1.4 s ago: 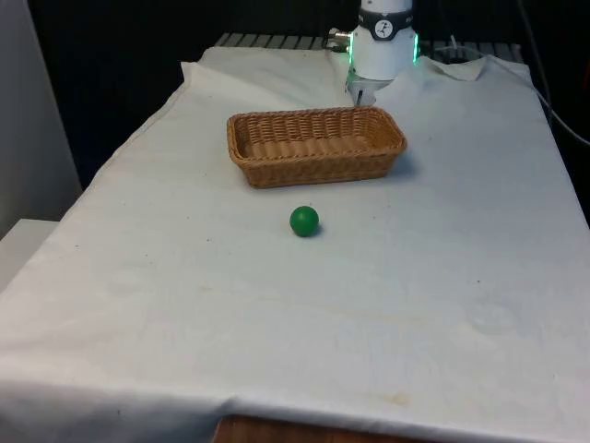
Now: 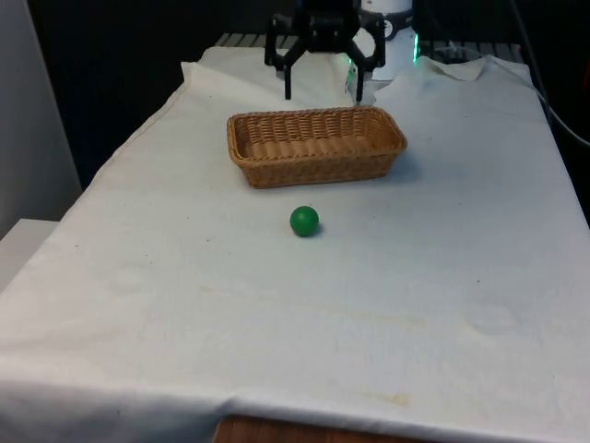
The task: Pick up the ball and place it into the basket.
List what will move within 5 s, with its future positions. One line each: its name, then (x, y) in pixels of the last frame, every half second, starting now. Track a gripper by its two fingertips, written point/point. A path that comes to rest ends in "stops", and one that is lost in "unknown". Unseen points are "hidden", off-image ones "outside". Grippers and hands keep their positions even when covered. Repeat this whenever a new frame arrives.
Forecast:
green ball: (304, 221) (304, 221) (304, 221) (304, 221) (304, 221) (305, 221) (307, 217) (309, 190) (313, 147) (317, 107) (317, 88)
robot gripper: (288, 98)/(359, 100) (269, 139)/(337, 141) (268, 174)/(334, 178) (271, 202)/(335, 206) (276, 218)/(338, 223) (281, 223)/(333, 228) (290, 224)/(324, 226) (292, 198)/(326, 200) (297, 155)/(331, 155) (301, 116)/(335, 116) (301, 98)/(334, 96)

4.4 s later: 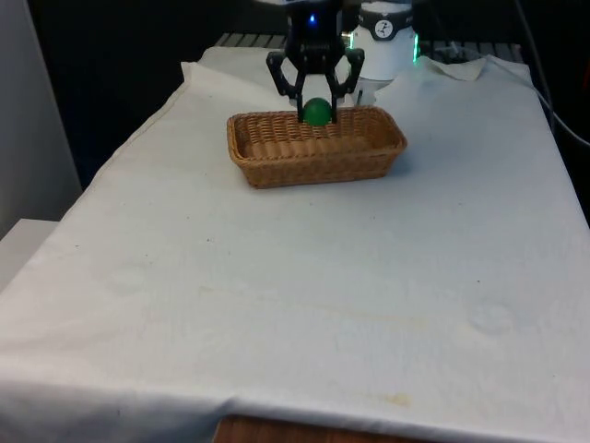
green ball: (317, 113) (317, 86) (315, 97) (312, 111) (310, 128) (310, 137) (309, 143) (312, 147) (313, 153) (314, 158) (314, 158)
robot gripper: (301, 121)/(335, 122) (301, 96)/(335, 94) (299, 107)/(331, 104) (297, 120)/(327, 118) (295, 135)/(325, 135) (295, 144)/(325, 144) (285, 142)/(336, 142) (287, 134)/(341, 134) (295, 110)/(351, 108) (301, 88)/(359, 83) (301, 71)/(363, 66)

